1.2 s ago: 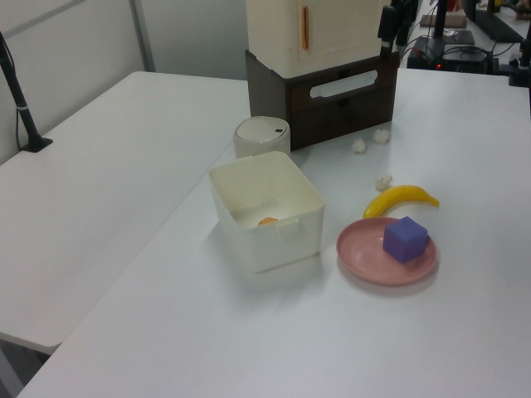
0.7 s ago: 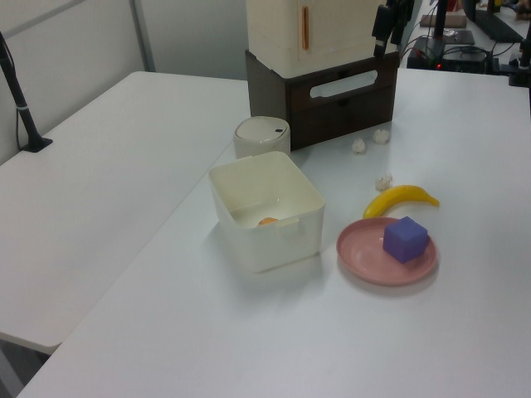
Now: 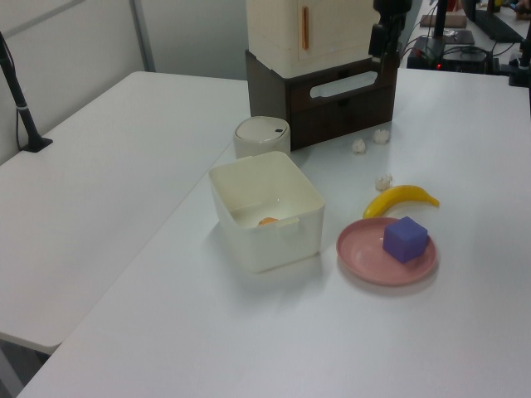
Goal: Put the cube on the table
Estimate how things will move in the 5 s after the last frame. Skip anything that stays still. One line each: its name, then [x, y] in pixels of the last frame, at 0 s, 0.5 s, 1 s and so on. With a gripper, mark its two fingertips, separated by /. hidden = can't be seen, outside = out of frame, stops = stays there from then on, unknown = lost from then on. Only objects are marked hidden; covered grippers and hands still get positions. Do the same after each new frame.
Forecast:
purple cube: [405, 240] [405, 240] [405, 240] [405, 240] [405, 240] [404, 238] [404, 235] [393, 218] [376, 173] [366, 158] [358, 165]
gripper: [392, 55]/[378, 72] [403, 87]/[395, 107] [415, 124]/[415, 148] [418, 156]/[431, 180] [416, 199]/[432, 226] [392, 221]/[400, 255] [392, 223]/[398, 254] [387, 221]/[387, 242] [366, 163]/[357, 179] [369, 148]/[354, 157] [370, 150]/[343, 160]

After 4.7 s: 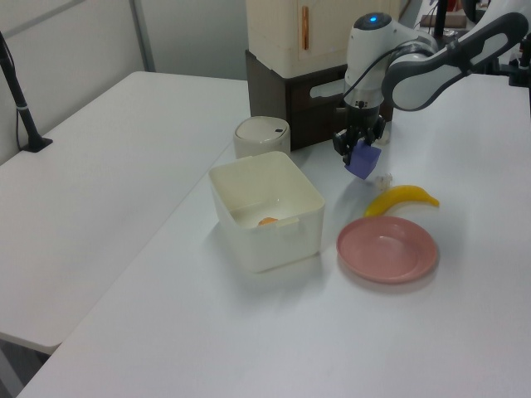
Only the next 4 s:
purple cube: [363, 160] [356, 167] [351, 172] stops
gripper: [366, 155]/[350, 162] [371, 148]/[341, 159] [389, 114]/[358, 128] [437, 50]/[416, 65] [436, 22]/[419, 33] [408, 34]/[391, 44] [400, 52]/[384, 64] [398, 54]/[384, 66] [399, 58]/[384, 70]

